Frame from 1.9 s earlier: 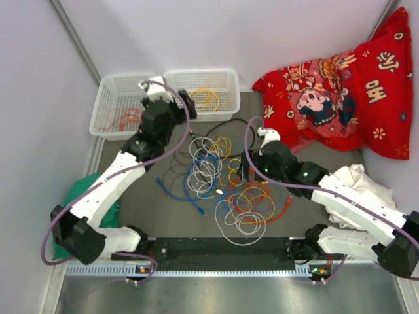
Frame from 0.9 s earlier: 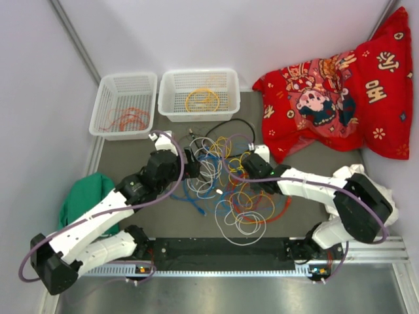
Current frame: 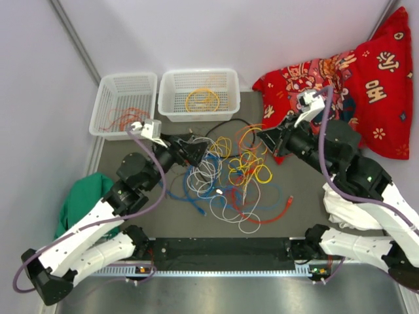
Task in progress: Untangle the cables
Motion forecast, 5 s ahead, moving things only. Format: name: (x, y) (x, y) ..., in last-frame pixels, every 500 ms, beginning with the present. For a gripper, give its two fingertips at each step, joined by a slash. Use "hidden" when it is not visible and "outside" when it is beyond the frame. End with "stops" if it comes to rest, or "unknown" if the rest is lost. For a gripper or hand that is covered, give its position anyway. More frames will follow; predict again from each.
thin red wire: (247, 157) (246, 158) (245, 158) (244, 158) (242, 159) (236, 157) (204, 124) (198, 110) (208, 113) (209, 114) (204, 111)
long yellow cable: (244, 161) (244, 162) (244, 162) (244, 162) (244, 163) (244, 169) (242, 168) (241, 168) (242, 168) (242, 167) (243, 171)
robot's left gripper: (191, 135)/(209, 140) (227, 139)/(233, 150) (260, 176)/(261, 196) (257, 162)/(266, 180) (268, 170)/(269, 173) (254, 145)/(254, 145) (216, 73)/(216, 73) (209, 38)/(209, 38) (226, 48)/(226, 48) (228, 58)/(228, 58) (219, 56)/(219, 56)
robot's right gripper: (258, 132)/(258, 132) (258, 139)/(258, 139) (253, 142)/(253, 142) (250, 143)/(250, 143) (250, 144)/(250, 144) (259, 143)/(281, 140) (263, 151)/(286, 150) (242, 164)/(262, 159) (222, 159)/(238, 151) (229, 151)/(229, 151) (264, 165)/(267, 165)

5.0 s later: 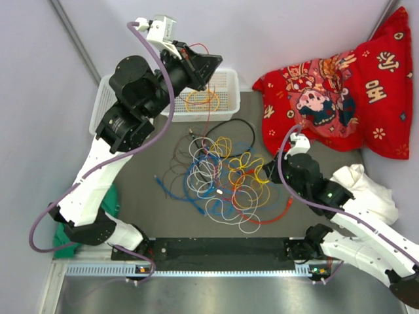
thin red wire: (204, 111) (195, 100) (202, 104) (212, 112) (227, 125) (229, 136) (231, 138) (232, 138) (232, 136) (230, 138) (221, 118)
robot's left gripper: (219, 56)/(219, 56) (203, 38)/(203, 38) (213, 43)/(213, 43) (215, 63)/(215, 63) (210, 109)/(210, 109) (225, 126)/(229, 130) (251, 152)/(254, 164) (246, 146)/(252, 159) (242, 144)/(249, 156) (250, 144)/(250, 144) (225, 78)/(225, 78)
robot's right gripper: (264, 165)/(267, 165) (246, 165)/(263, 162) (214, 168)/(228, 159) (215, 146)/(215, 146) (262, 98)/(262, 98) (248, 124)/(248, 124) (238, 129)/(238, 129) (237, 132)/(237, 132) (237, 132)/(237, 132) (230, 141)/(247, 137) (251, 153)/(272, 148)

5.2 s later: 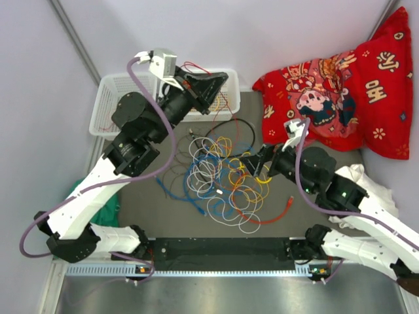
thin red wire: (216, 105) (219, 107) (209, 91) (197, 80) (161, 76) (104, 71) (118, 93) (128, 107) stops
robot's left gripper: (226, 74)/(226, 74) (234, 85)/(234, 85) (225, 66)/(225, 66) (214, 47)/(214, 47) (184, 32)/(184, 32) (119, 44)/(119, 44) (125, 61)/(125, 61) (119, 81)/(139, 72) (130, 96)/(147, 83) (140, 114)/(152, 97) (205, 133)/(224, 129)
robot's right gripper: (241, 157)/(261, 151) (229, 137)/(249, 132) (241, 146)/(261, 148) (247, 153)/(269, 155) (251, 156)/(272, 157) (242, 159)/(263, 158) (236, 162)/(257, 160) (237, 162)/(258, 160) (240, 162)/(260, 161) (244, 166)/(264, 165) (242, 171)/(263, 170)

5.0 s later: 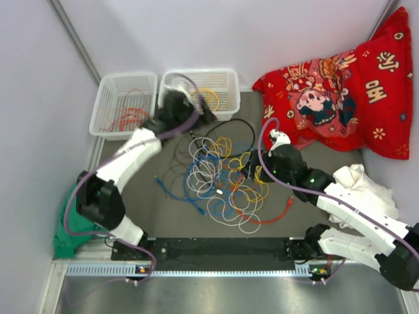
thick red network cable: (255, 203) (255, 203) (255, 203) (255, 203) (252, 190) (247, 170) (245, 164) (245, 166) (240, 167) (235, 161) (212, 141)
white cable with plug: (236, 208) (236, 208) (236, 208) (236, 208) (237, 202) (239, 192) (240, 187) (240, 187) (238, 188) (236, 186) (229, 179)
long yellow cable: (244, 169) (244, 169) (244, 169) (244, 169) (240, 166) (236, 161) stops
thin blue wire: (232, 187) (232, 187) (232, 187) (232, 187) (231, 184) (229, 179) (228, 175) (228, 175) (227, 175) (225, 174) (222, 169)
robot's left gripper: (196, 126)/(214, 119) (215, 174)/(233, 177) (206, 174)/(225, 175) (195, 176)/(214, 177) (187, 178)/(206, 177) (184, 168)/(204, 169) (187, 155)/(205, 159) (219, 158)/(228, 173) (227, 165)/(234, 177) (238, 170)/(238, 170) (215, 147)/(215, 147)
robot's right gripper: (242, 170)/(263, 170) (248, 186)/(268, 186) (242, 200)/(261, 195) (234, 215)/(250, 207) (236, 209)/(236, 209) (232, 161)/(232, 161) (231, 160)/(231, 160) (232, 158)/(232, 158) (227, 158)/(227, 158) (231, 159)/(237, 158) (240, 159)/(259, 161)

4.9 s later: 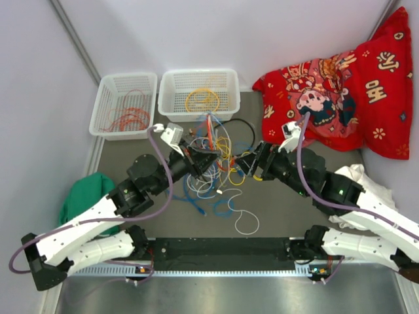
thick red network cable: (216, 147) (199, 127) (193, 123) (198, 127) (196, 128) (215, 124) (227, 123) (224, 131) (221, 125) (214, 81) (222, 101)
white cable with plug: (230, 179) (224, 178) (223, 178) (228, 195) stops
thin blue wire: (223, 170) (219, 168) (217, 167) (221, 179) (220, 179) (222, 179) (225, 177) (225, 178) (225, 176) (225, 168) (227, 172)
robot's left gripper: (220, 152)/(220, 152) (208, 137)/(208, 137) (201, 133)/(201, 133) (208, 137)/(208, 137) (207, 137)/(207, 137) (178, 143)/(201, 142) (169, 137)/(189, 137) (211, 131)/(231, 133) (227, 129)/(227, 129) (219, 81)/(219, 81) (226, 101)/(226, 101)
robot's right gripper: (236, 159)/(255, 160) (245, 169)/(265, 172) (229, 169)/(246, 166) (212, 154)/(224, 146) (206, 155)/(206, 155) (222, 143)/(222, 143) (228, 144)/(228, 144) (224, 156)/(224, 156) (222, 162)/(227, 158) (233, 153)/(252, 146) (225, 121)/(242, 117)

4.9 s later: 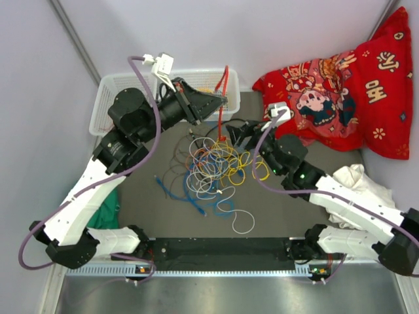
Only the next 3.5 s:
thick red network cable: (222, 99) (220, 111) (208, 105) (187, 89) (145, 86) (116, 85) (131, 109) (130, 106)
thin blue wire: (227, 171) (227, 173) (233, 175) (235, 181) (237, 186) stops
robot's left gripper: (225, 98)/(225, 98) (221, 110)/(221, 110) (199, 103)/(199, 103) (195, 88)/(195, 88) (158, 73)/(158, 73) (124, 73)/(124, 73) (123, 89)/(141, 78) (186, 109)/(209, 102)
robot's right gripper: (228, 124)/(246, 120) (214, 116)/(214, 116) (243, 137)/(243, 137) (255, 180)/(255, 180) (245, 183)/(261, 181) (242, 178)/(258, 175) (241, 177)/(257, 173) (244, 169)/(263, 164)

